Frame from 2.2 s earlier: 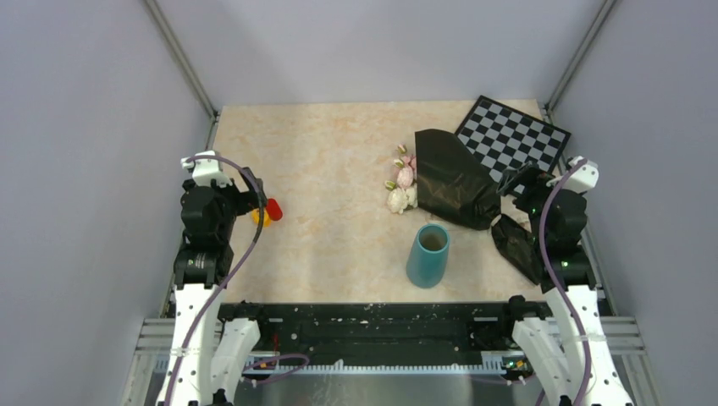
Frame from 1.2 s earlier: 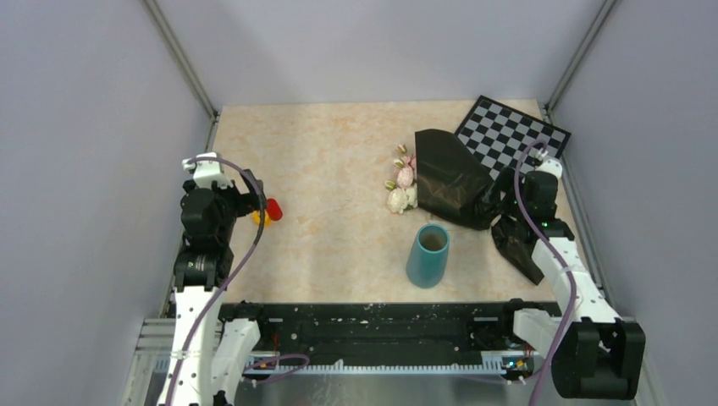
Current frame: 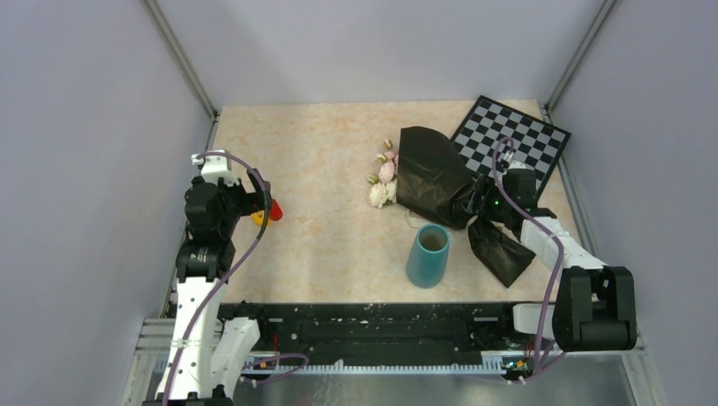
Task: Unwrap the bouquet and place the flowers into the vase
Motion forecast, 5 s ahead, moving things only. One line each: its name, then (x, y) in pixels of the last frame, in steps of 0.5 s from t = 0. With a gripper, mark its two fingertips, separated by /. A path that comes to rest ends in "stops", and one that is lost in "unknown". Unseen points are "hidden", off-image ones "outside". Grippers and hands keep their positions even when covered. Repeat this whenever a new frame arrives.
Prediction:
flower bouquet in black wrapping: (447, 197) (443, 200) (439, 202) (439, 202) (438, 201) (435, 194) (431, 189) (427, 179) (421, 173) (418, 165) (419, 121)
cream ribbon: (432, 218) (428, 219) (424, 220) (424, 220) (424, 219) (421, 212) (418, 207) (414, 200) (410, 194) (405, 191) (419, 165)
robot's left gripper: (234, 187)/(269, 183) (237, 186)/(271, 183) (238, 186)/(272, 183) (239, 186)/(273, 184) (240, 186)/(274, 184) (243, 186)/(276, 183) (244, 186)/(277, 183) (245, 187)/(278, 183) (246, 187)/(279, 183) (247, 187)/(280, 184) (263, 181)/(292, 181)
robot's right gripper: (464, 203)/(481, 209) (471, 208)/(493, 215) (455, 224)/(475, 231) (457, 226)/(481, 231) (454, 232)/(478, 234) (451, 222)/(474, 219) (449, 222)/(472, 216) (445, 208)/(466, 199) (439, 201)/(456, 191) (440, 194)/(444, 191) (437, 167)/(442, 165)

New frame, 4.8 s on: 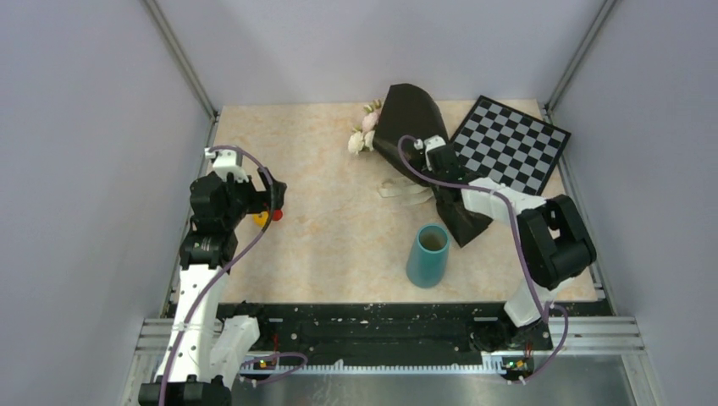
flower bouquet in black wrapping: (422, 158) (415, 77) (395, 51) (306, 66) (275, 90) (279, 95) (280, 101) (278, 108) stops
cream ribbon: (408, 191) (432, 134) (392, 119) (321, 134) (318, 177) (320, 180) (322, 187) (323, 195) (323, 199) stops
robot's left gripper: (253, 185)/(285, 184) (268, 172)/(296, 173) (299, 146)/(320, 159) (321, 141)/(340, 158) (321, 148)/(339, 169) (314, 156)/(334, 172) (319, 161)/(334, 176) (326, 159)/(336, 172) (332, 160)/(337, 170) (335, 166)/(336, 167) (334, 161)/(335, 161)
robot's right gripper: (439, 187)/(444, 185) (432, 129)/(438, 128) (404, 108)/(409, 107) (332, 130)/(335, 127) (318, 161)/(321, 158) (327, 171)/(329, 168) (331, 171)/(332, 168) (332, 183)/(333, 179) (332, 186)/(333, 182) (333, 185)/(333, 182) (337, 183)/(343, 166)

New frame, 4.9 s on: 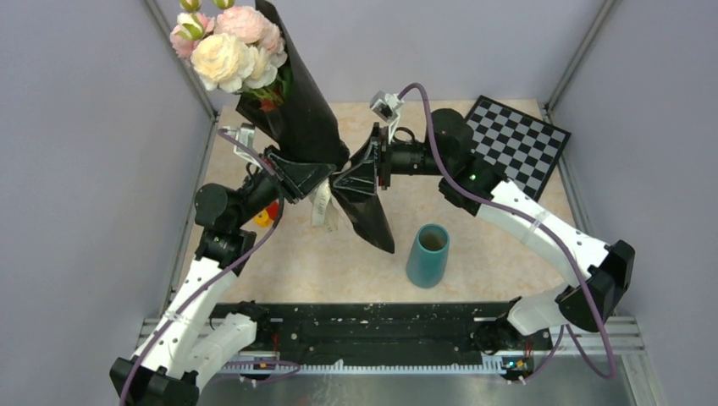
flower bouquet in black wrapping: (283, 109) (287, 126) (315, 169) (323, 174) (332, 178) stops
cream ribbon: (325, 203) (310, 200) (314, 222) (319, 219) (323, 216) stops
robot's left gripper: (336, 163)/(336, 164) (321, 159)/(322, 159) (331, 193)/(332, 192) (339, 197)/(340, 196) (338, 192)/(345, 190) (328, 190)/(354, 184) (319, 181)/(347, 177) (272, 188)/(300, 180) (257, 194)/(288, 189) stops
robot's right gripper: (334, 184)/(336, 175) (360, 165)/(380, 148) (404, 157)/(428, 152) (411, 166)/(436, 161) (413, 168)/(437, 163) (412, 168)/(437, 164) (408, 172)/(433, 165) (363, 200)/(384, 189) (328, 214)/(345, 205) (332, 207)/(347, 199) (340, 198)/(342, 197)

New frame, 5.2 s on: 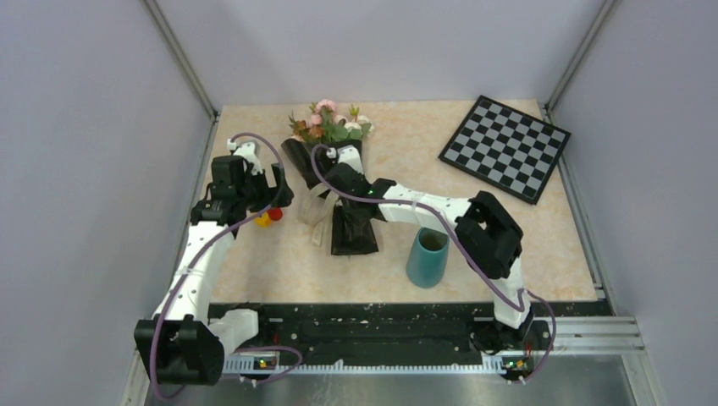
cream ribbon: (325, 210) (328, 207) (328, 207) (328, 207) (328, 207) (331, 207) (337, 207) stops
robot's left gripper: (263, 198)/(293, 194) (276, 198)/(304, 196) (307, 226)/(327, 219) (321, 232)/(339, 224) (324, 232)/(340, 224) (328, 236)/(342, 228) (339, 233)/(349, 228) (341, 222)/(347, 220) (342, 221)/(347, 220) (340, 222)/(344, 221) (340, 228)/(345, 227)
robot's right gripper: (352, 197)/(354, 196) (373, 193)/(386, 192) (367, 189)/(384, 185) (361, 211)/(377, 205) (359, 225)/(371, 220) (368, 219)/(368, 219) (376, 213)/(376, 213) stops

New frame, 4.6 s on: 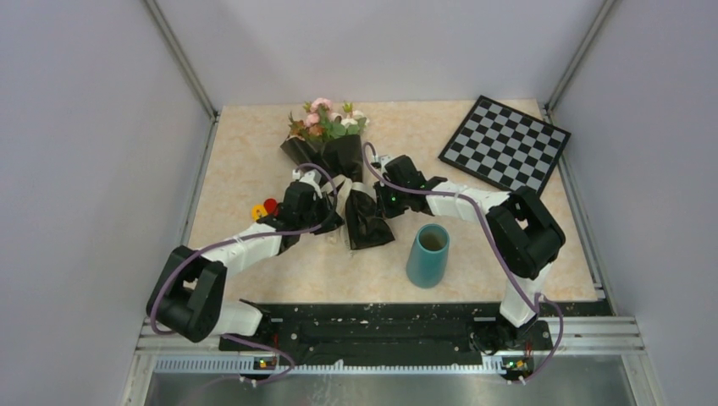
robot's left gripper: (340, 223)/(344, 222) (342, 228)/(346, 227) (345, 224)/(349, 223) (347, 221)/(347, 221) (341, 223)/(341, 223) (328, 229)/(328, 229) stops
robot's right gripper: (376, 214)/(376, 214) (377, 214)/(377, 214) (377, 215)/(377, 215) (376, 215)/(376, 215) (370, 218)/(370, 218) (361, 221)/(371, 215) (357, 201)/(370, 196) (350, 206)/(362, 201) stops

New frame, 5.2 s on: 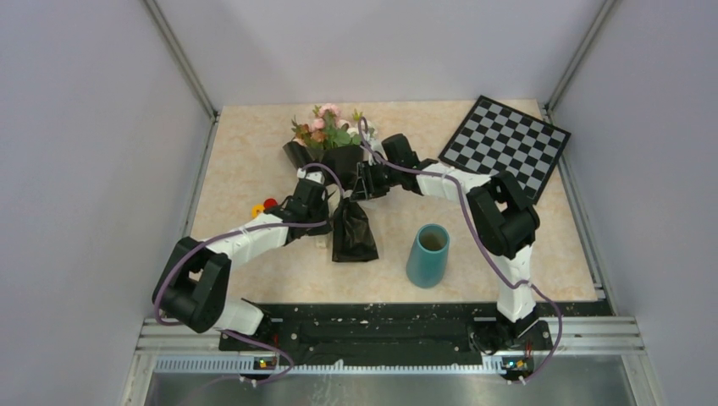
robot's left gripper: (330, 228)/(330, 228) (330, 228)/(330, 228) (327, 226)/(327, 226) (325, 225)/(325, 225) (323, 225)/(323, 225) (320, 224)/(320, 224) (315, 225)/(315, 225) (311, 224)/(311, 224) (308, 225)/(308, 225) (305, 225)/(305, 225) (300, 224)/(300, 224)
robot's right gripper: (350, 199)/(355, 198) (353, 195)/(353, 195) (357, 196)/(357, 196) (361, 192)/(361, 192) (364, 193)/(364, 193) (367, 193)/(367, 193) (370, 192)/(370, 192) (374, 193)/(374, 193) (379, 194)/(379, 194) (385, 193)/(385, 193) (390, 192)/(390, 192)

